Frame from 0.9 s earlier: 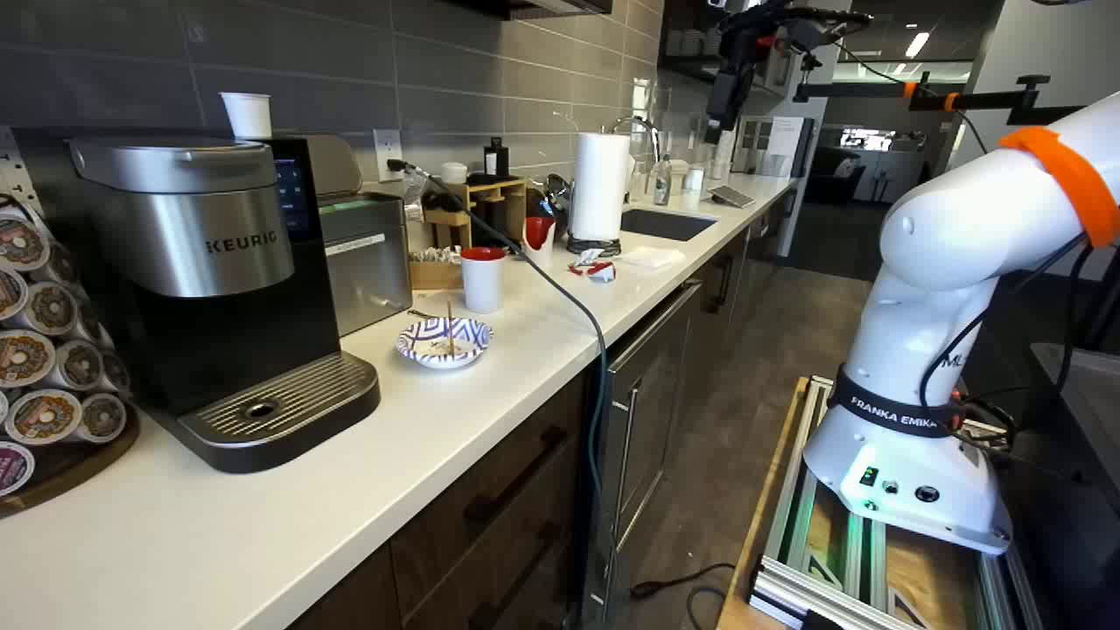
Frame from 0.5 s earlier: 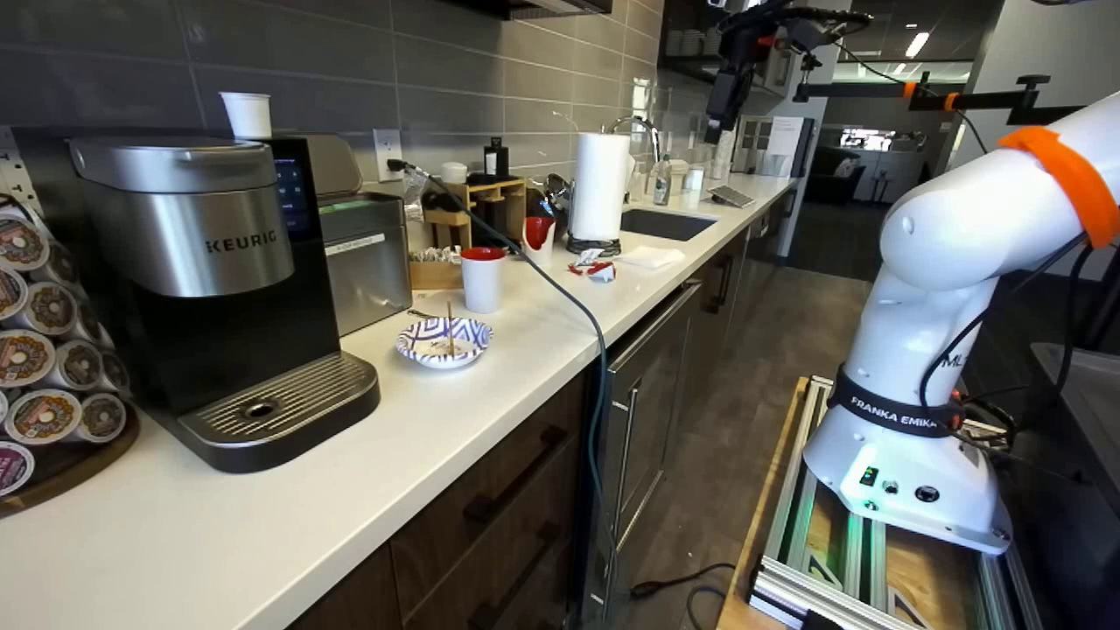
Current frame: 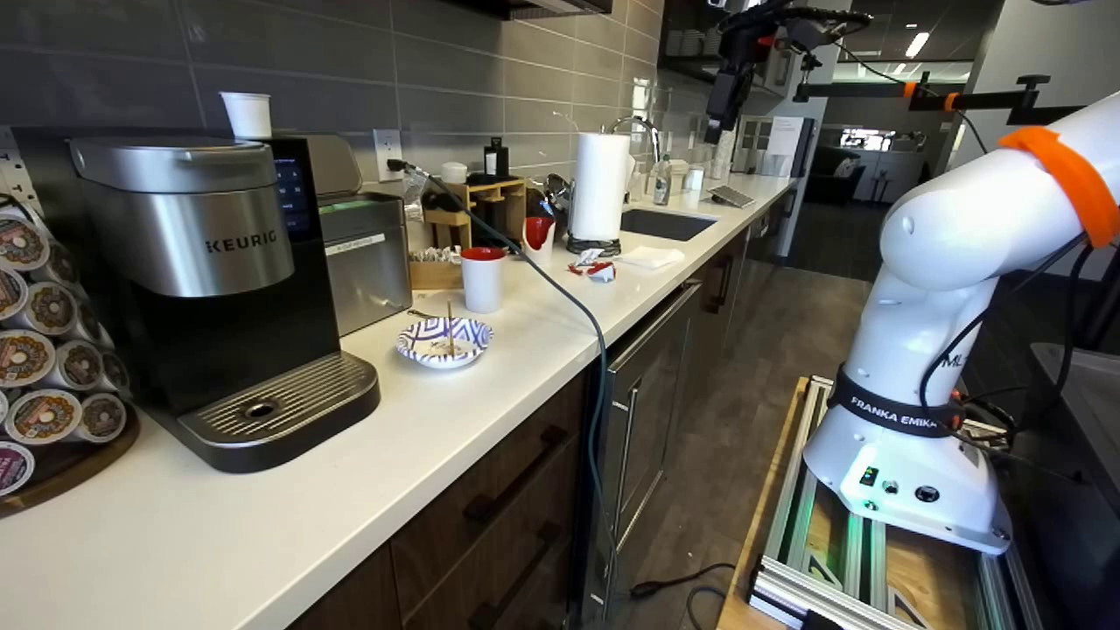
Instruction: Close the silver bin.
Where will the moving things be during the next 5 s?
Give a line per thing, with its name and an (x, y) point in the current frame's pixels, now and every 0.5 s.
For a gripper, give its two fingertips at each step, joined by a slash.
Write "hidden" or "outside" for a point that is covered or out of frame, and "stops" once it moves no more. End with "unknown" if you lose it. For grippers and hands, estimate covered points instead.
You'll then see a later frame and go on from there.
gripper: (726, 128)/(712, 141) (702, 115)/(686, 128) (621, 88)/(602, 93) (567, 93)/(558, 95) (554, 90)/(548, 91) (551, 86)/(545, 86) (516, 103)/(517, 110) (462, 114)/(468, 121) (459, 119)/(465, 126) (415, 131)/(421, 138) (381, 144)/(388, 153)

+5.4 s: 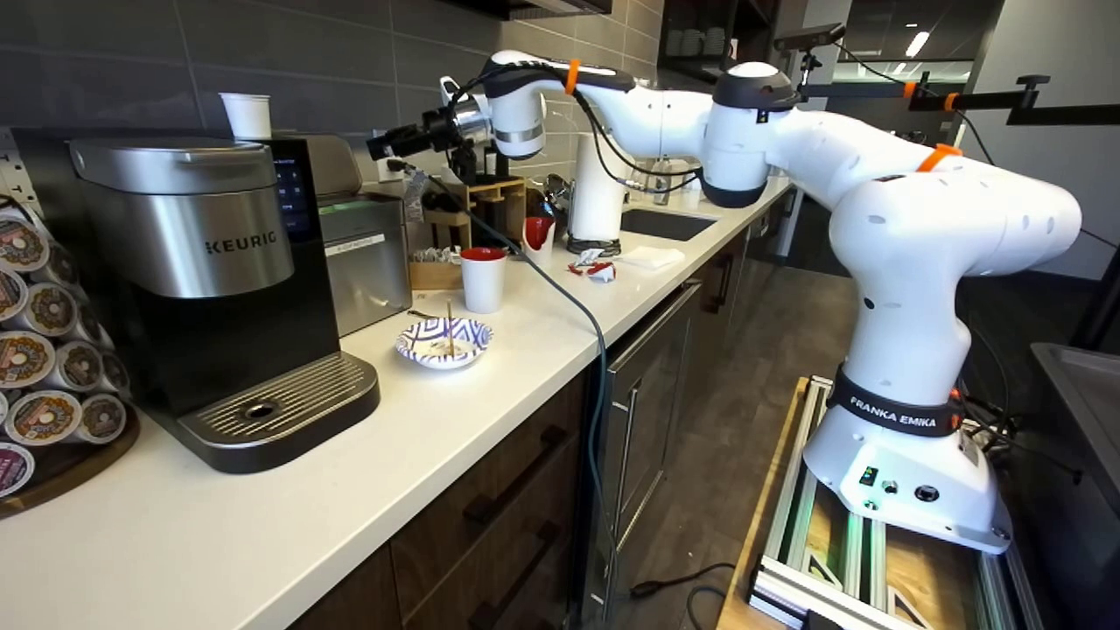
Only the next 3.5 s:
silver bin lid: (324, 168) (324, 168) (325, 168) (330, 169) (345, 201) stops
gripper: (367, 147)/(370, 156) (354, 155)/(356, 164) (351, 160)/(353, 168) (351, 162)/(357, 167) (386, 169)/(399, 164) (423, 133)/(437, 122) (454, 129)/(462, 113) (499, 134)/(499, 118)

